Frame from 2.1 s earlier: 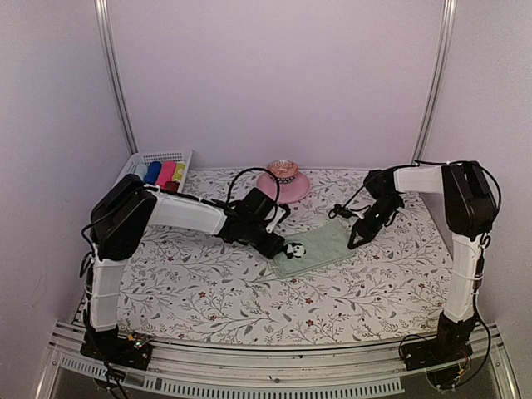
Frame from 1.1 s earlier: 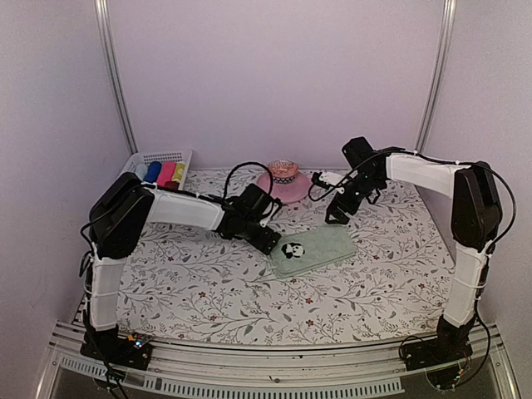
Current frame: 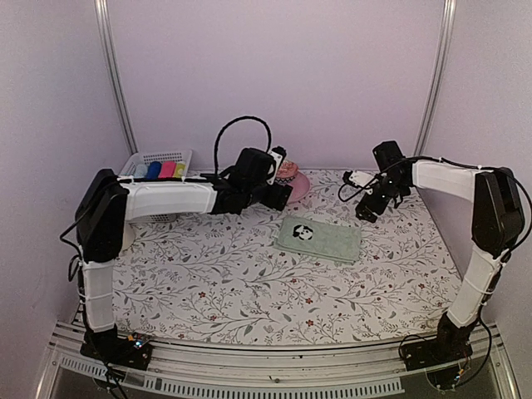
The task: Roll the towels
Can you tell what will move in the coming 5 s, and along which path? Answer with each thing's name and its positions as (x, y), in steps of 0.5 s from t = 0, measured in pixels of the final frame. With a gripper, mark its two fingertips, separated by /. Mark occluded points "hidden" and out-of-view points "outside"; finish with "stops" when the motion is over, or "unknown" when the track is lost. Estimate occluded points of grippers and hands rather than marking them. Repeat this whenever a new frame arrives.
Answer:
green panda towel: (318, 239) (318, 239) (318, 239) (318, 239) (313, 243) (306, 249) stops
robot's left gripper: (260, 178)/(288, 192) (244, 210)/(273, 225) (245, 212)/(275, 228) (241, 217)/(270, 233) (231, 218)/(262, 233) (213, 216)/(245, 229) (203, 222)/(235, 235) (206, 224)/(238, 238) (209, 228)/(240, 242) (211, 231)/(242, 244) (214, 235)/(245, 249)
robot's right gripper: (358, 216)/(371, 194) (359, 234)/(370, 209) (362, 238)/(371, 212) (357, 237)/(362, 208) (352, 265)/(350, 235) (291, 284)/(284, 251) (280, 215)/(290, 187) (302, 209)/(313, 199) (302, 218)/(312, 211) (304, 219)/(311, 215) (305, 219)/(309, 216)

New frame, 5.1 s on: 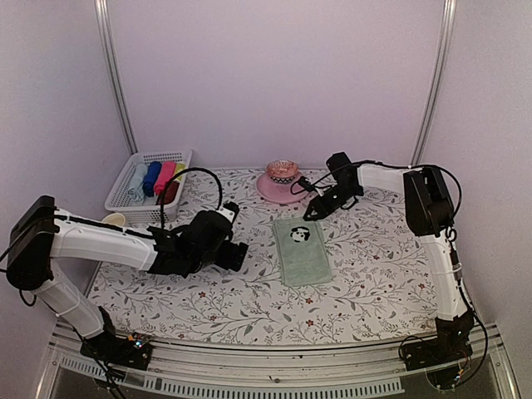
robot's left gripper: (215, 235)/(245, 249) (217, 236)/(247, 250) (217, 237)/(248, 251) (218, 239)/(248, 253) (219, 240)/(249, 254) (231, 239)/(259, 257) (273, 253)/(291, 272) (278, 261)/(296, 279) (273, 243)/(295, 269) (278, 255)/(285, 289) (300, 260)/(301, 283)
robot's right gripper: (305, 219)/(308, 217) (307, 217)/(307, 217) (309, 210)/(310, 210) (314, 211)/(314, 211) (317, 207)/(318, 207) (321, 211)/(324, 208) (320, 222)/(321, 221) (321, 237)/(321, 236) (325, 233)/(327, 231) (336, 208)/(346, 183) (349, 192)/(364, 162)

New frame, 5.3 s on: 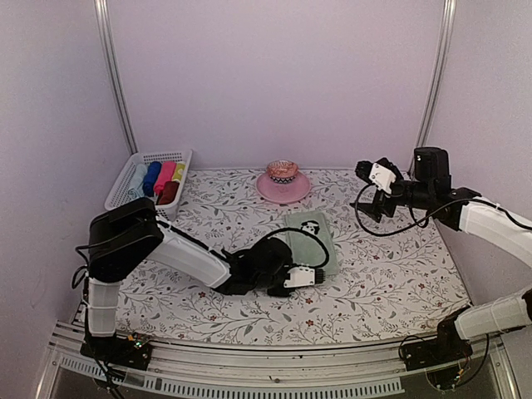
robot's left gripper: (300, 273)/(300, 277) (301, 282)/(301, 282) (300, 283)/(300, 284) (298, 278)/(298, 285) (297, 271)/(298, 284) (295, 280)/(295, 290) (295, 275)/(296, 285) (301, 273)/(302, 282) (307, 269)/(309, 279) (307, 276)/(307, 278) (303, 273)/(303, 273)
robot's right gripper: (351, 205)/(362, 171) (350, 266)/(345, 236) (338, 290)/(332, 273) (334, 282)/(332, 276) (333, 278)/(333, 277) (333, 269)/(332, 269) (338, 273)/(338, 272) stops

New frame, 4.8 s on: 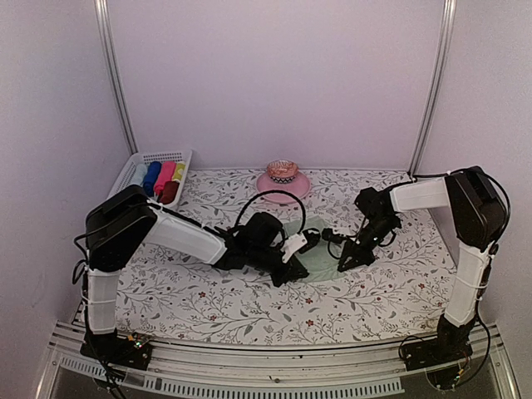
robot's left gripper: (305, 274)/(306, 274) (300, 271)/(300, 271) (298, 269)/(298, 269) (279, 266)/(289, 275) (288, 268)/(292, 293) (301, 270)/(299, 291) (307, 268)/(304, 284) (299, 265)/(298, 274) (297, 272)/(297, 272) (292, 275)/(292, 275) (289, 278)/(289, 278)
robot's right gripper: (340, 269)/(339, 268) (338, 266)/(338, 265) (336, 263)/(336, 262) (334, 262)/(334, 261) (334, 262)/(334, 261) (333, 262)/(334, 261) (333, 262)/(334, 261) (333, 262)/(333, 261) (336, 262)/(337, 252) (347, 276)/(341, 248) (325, 287)/(318, 264)

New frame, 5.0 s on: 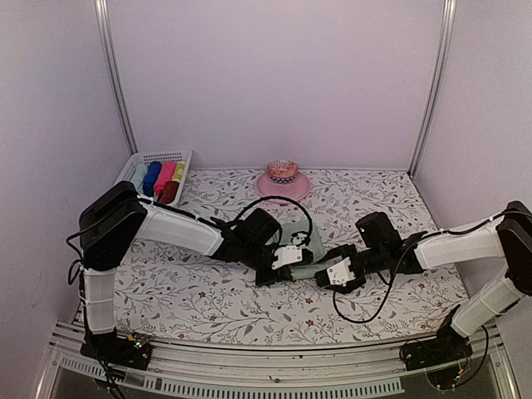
robot's left gripper: (289, 278)/(289, 278) (288, 281)/(288, 281) (287, 281)/(287, 282) (287, 281)/(287, 282) (281, 281)/(281, 287) (272, 267)/(274, 279) (276, 276)/(276, 288) (282, 275)/(280, 290) (290, 272)/(288, 288) (293, 271)/(291, 287) (289, 266)/(289, 281)
robot's right gripper: (325, 287)/(318, 263) (322, 279)/(318, 261) (320, 280)/(316, 263) (318, 279)/(316, 269) (315, 277)/(314, 276) (317, 277)/(316, 275) (316, 274)/(315, 272) stops

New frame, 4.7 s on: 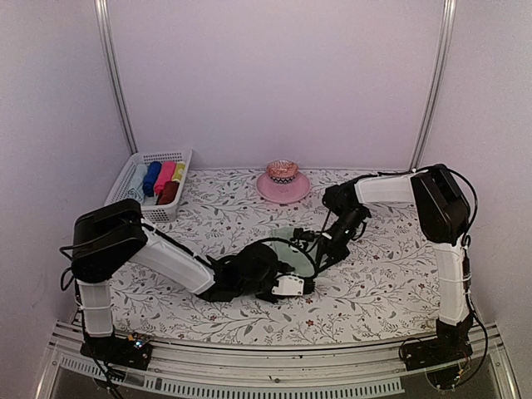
green panda towel: (296, 254) (294, 254) (295, 252) (299, 250) (298, 252) (297, 253) (296, 254) (293, 254) (291, 254) (289, 254) (285, 254)
robot's left gripper: (291, 268)/(290, 284) (289, 268)/(289, 277) (290, 271)/(290, 274) (288, 270)/(289, 272) (287, 272)/(287, 273) (287, 273)/(287, 275) (287, 272)/(287, 277) (275, 266)/(277, 280) (276, 265)/(278, 286) (278, 264)/(279, 285) (281, 266)/(281, 278)
robot's right gripper: (317, 271)/(317, 269) (317, 271)/(317, 269) (326, 269)/(323, 257) (340, 282)/(332, 258) (319, 278)/(313, 255) (316, 277)/(312, 261) (312, 272)/(311, 268) stops

